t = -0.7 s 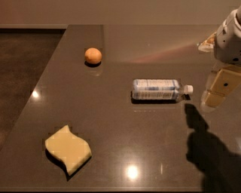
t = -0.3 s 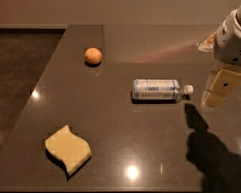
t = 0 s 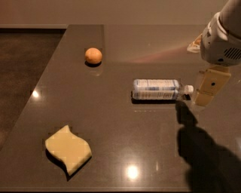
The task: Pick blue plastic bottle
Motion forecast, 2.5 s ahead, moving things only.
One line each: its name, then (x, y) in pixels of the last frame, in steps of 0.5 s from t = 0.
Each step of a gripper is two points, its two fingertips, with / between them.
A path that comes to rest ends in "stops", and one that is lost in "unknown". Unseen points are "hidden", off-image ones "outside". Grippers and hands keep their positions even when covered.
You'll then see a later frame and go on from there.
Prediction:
plastic water bottle: (160, 90) (160, 90) (160, 90) (160, 90) (160, 89) (155, 82)
robot gripper: (197, 109)/(188, 48) (175, 111)/(165, 56) (162, 111)/(154, 63) (154, 109)/(149, 70) (150, 100)/(149, 81) (145, 92)/(145, 73)

